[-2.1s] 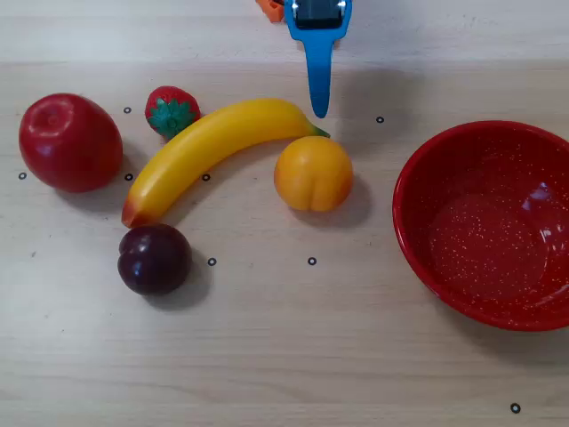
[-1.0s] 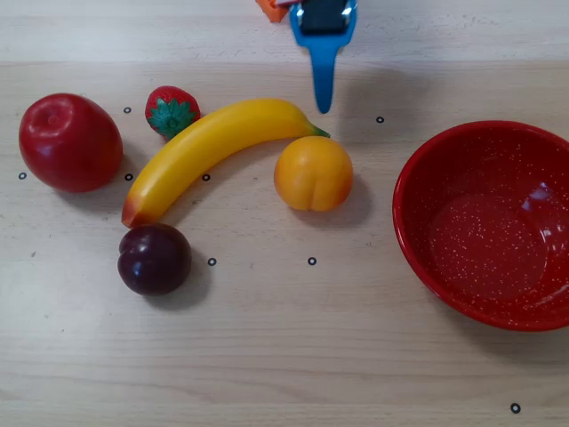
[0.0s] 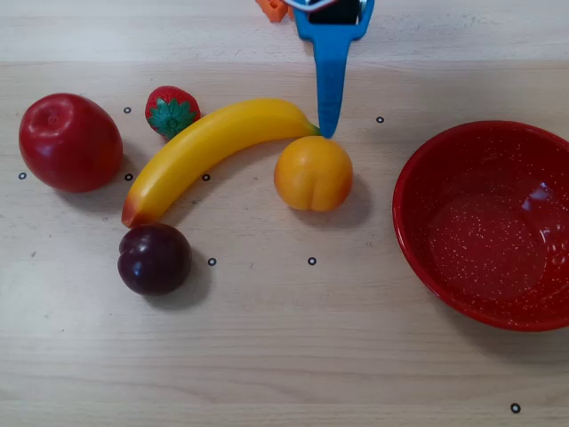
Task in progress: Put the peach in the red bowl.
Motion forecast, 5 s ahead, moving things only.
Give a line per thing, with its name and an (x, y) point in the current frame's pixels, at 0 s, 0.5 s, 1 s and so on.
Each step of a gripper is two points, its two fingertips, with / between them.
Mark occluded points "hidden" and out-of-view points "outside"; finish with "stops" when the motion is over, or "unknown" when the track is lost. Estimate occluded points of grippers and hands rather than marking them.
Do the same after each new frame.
yellow-orange peach: (313, 173) (313, 174) (313, 175) (313, 177) (313, 180) (313, 181) (314, 179) (314, 178) (313, 184) (313, 187) (301, 179)
blue robot gripper: (328, 136)/(325, 103) (318, 183)/(318, 123) (308, 230)/(310, 142) (316, 255)/(315, 149) (321, 263)/(320, 151) (319, 265)/(319, 153) (318, 259)/(318, 150) (314, 248)/(317, 150) (310, 237)/(315, 155) (309, 234)/(314, 157) (292, 228)/(301, 151)

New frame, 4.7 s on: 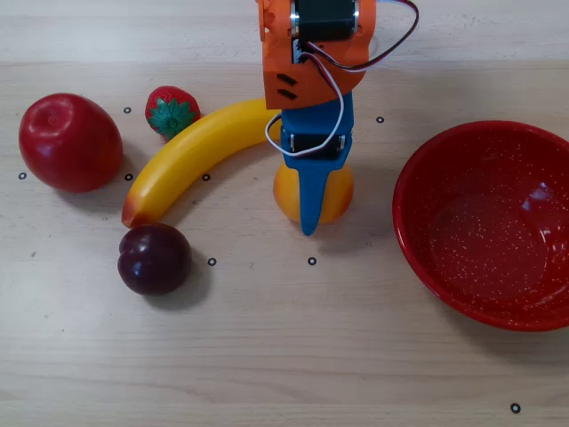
yellow-orange peach: (313, 187) (293, 173) (437, 145) (552, 135) (534, 200) (470, 247) (456, 222) (456, 221) (457, 233) stops
blue robot gripper: (309, 234)/(314, 157) (281, 224)/(293, 146) (441, 174)/(410, 117) (567, 149)/(504, 110) (567, 219)/(497, 178) (551, 242)/(472, 197) (454, 194)/(440, 179) (363, 151)/(361, 142) (316, 137)/(316, 129) (303, 127)/(304, 120) (302, 123)/(303, 117)

